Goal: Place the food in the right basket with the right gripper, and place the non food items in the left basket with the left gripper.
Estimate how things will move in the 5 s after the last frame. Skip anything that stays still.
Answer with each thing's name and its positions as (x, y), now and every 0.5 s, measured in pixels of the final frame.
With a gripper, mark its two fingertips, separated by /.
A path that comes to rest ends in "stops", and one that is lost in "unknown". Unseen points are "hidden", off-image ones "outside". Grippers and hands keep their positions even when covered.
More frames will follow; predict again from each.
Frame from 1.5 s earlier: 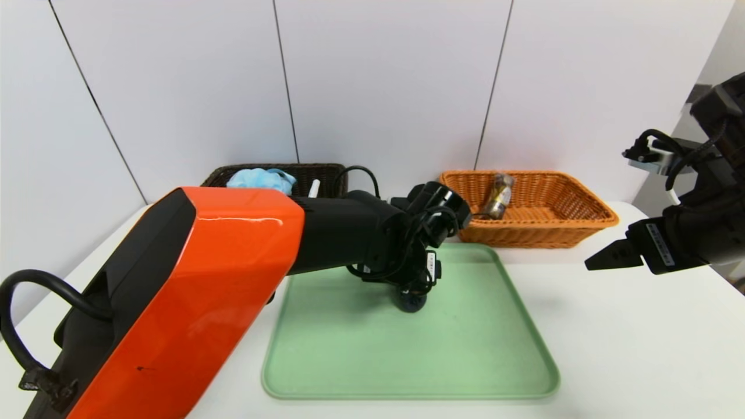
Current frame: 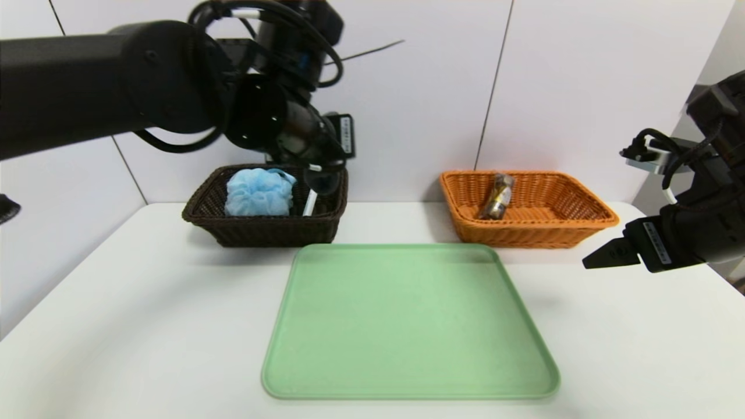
dark gray oblong case: (319, 172) (305, 183) (291, 194) (296, 201) stops
robot's left gripper: (311, 144)/(320, 143) (286, 150)/(294, 150) (296, 180)/(303, 180) (297, 194)/(308, 194) (284, 183)/(316, 183) (260, 137)/(306, 137) (184, 164)/(250, 173) outside/(93, 257) outside outside outside
robot's right gripper: (591, 266)/(655, 253) (594, 264)/(659, 252) (598, 266)/(664, 253) (601, 269)/(667, 256) (603, 270)/(669, 257) (607, 268)/(673, 256) (622, 294)/(689, 278) (616, 282)/(677, 262) (723, 349)/outside outside outside

